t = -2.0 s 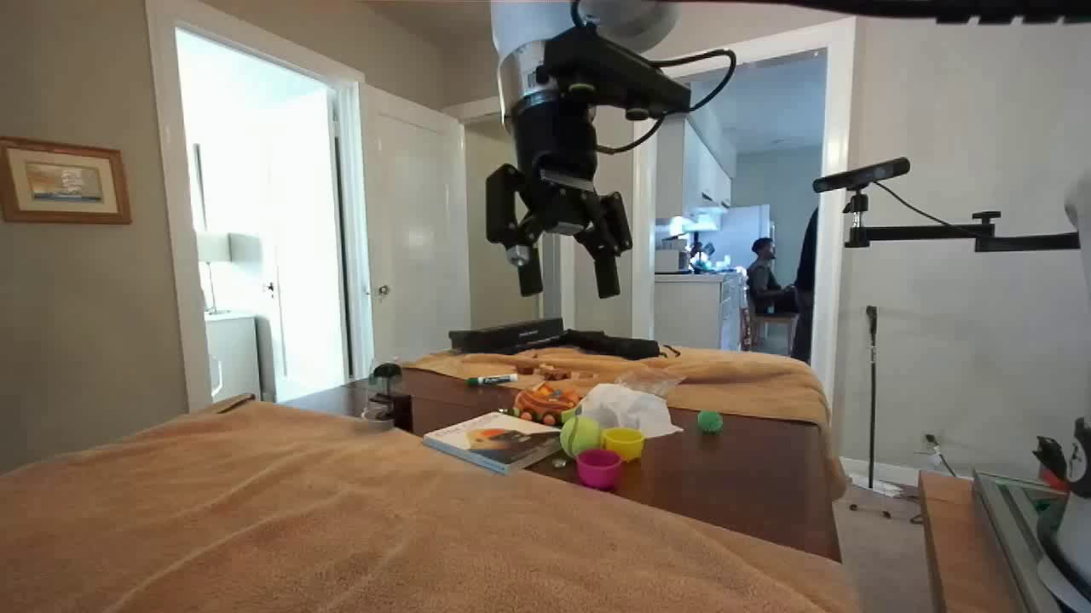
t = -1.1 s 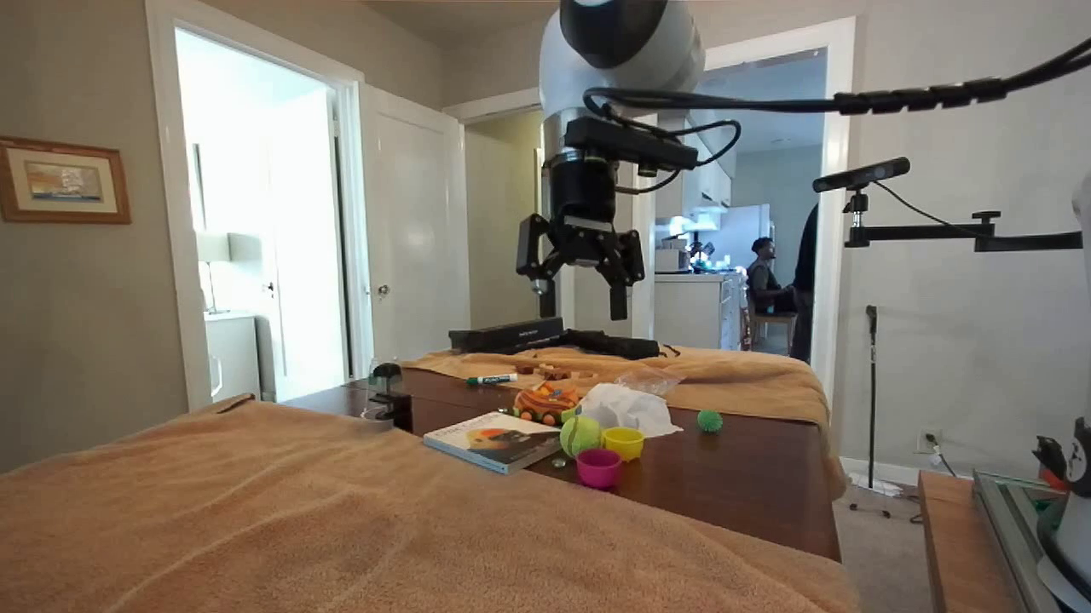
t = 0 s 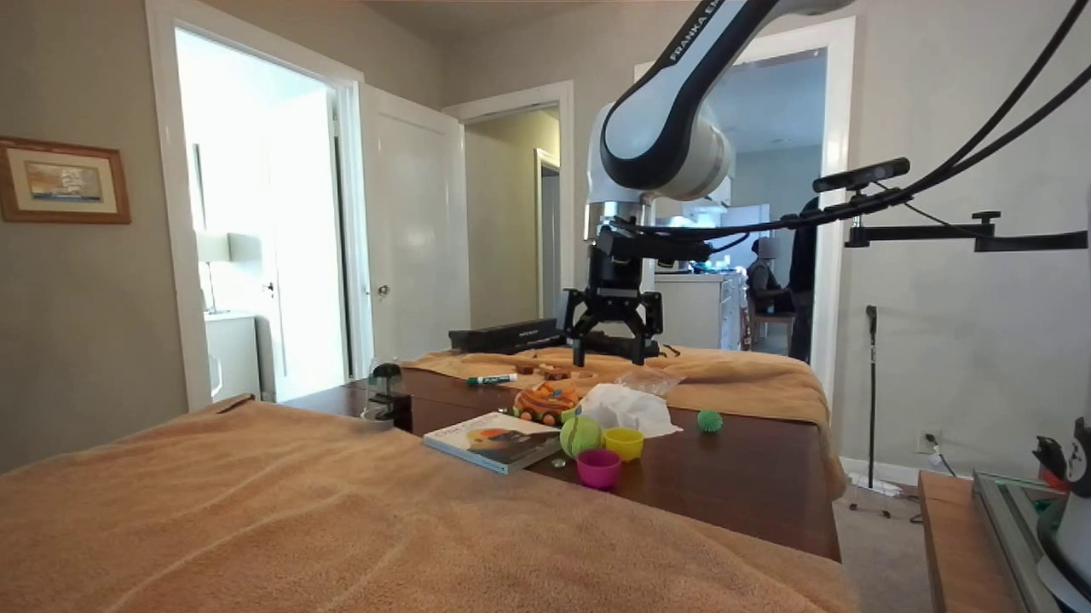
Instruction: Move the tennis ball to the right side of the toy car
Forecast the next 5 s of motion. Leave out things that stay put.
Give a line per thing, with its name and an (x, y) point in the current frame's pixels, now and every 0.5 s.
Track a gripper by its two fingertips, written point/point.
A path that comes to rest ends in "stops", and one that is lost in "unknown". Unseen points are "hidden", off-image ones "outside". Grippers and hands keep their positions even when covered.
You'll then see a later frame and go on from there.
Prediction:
gripper: (636, 363)/(581, 365) (638, 372)/(584, 374) (638, 398)/(586, 402) (632, 411)/(582, 417) (627, 415)/(578, 424) (616, 423)/(571, 434) (603, 423)/(562, 437) (595, 420)/(555, 435) (595, 427)/(556, 442) (594, 432)/(556, 448) (589, 439)/(561, 451)

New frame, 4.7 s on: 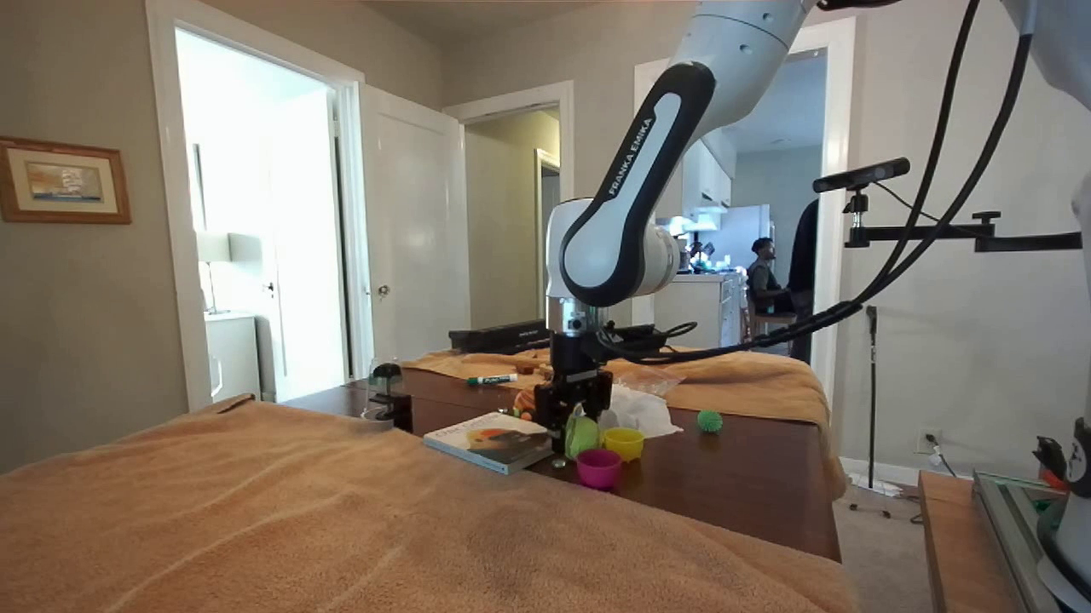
yellow-green tennis ball: (580, 439) (582, 434) (592, 396) (589, 344) (581, 329) (572, 324) (569, 334) (565, 356) (561, 373) (561, 383) (559, 386)
gripper: (590, 438)/(561, 450) (591, 438)/(563, 450) (604, 402)/(574, 411) (603, 349)/(571, 350) (594, 321)/(564, 319) (582, 324)/(553, 320) (583, 339)/(555, 336) (579, 361)/(551, 358) (575, 379)/(548, 377) (575, 388)/(548, 386) (578, 390)/(543, 388)

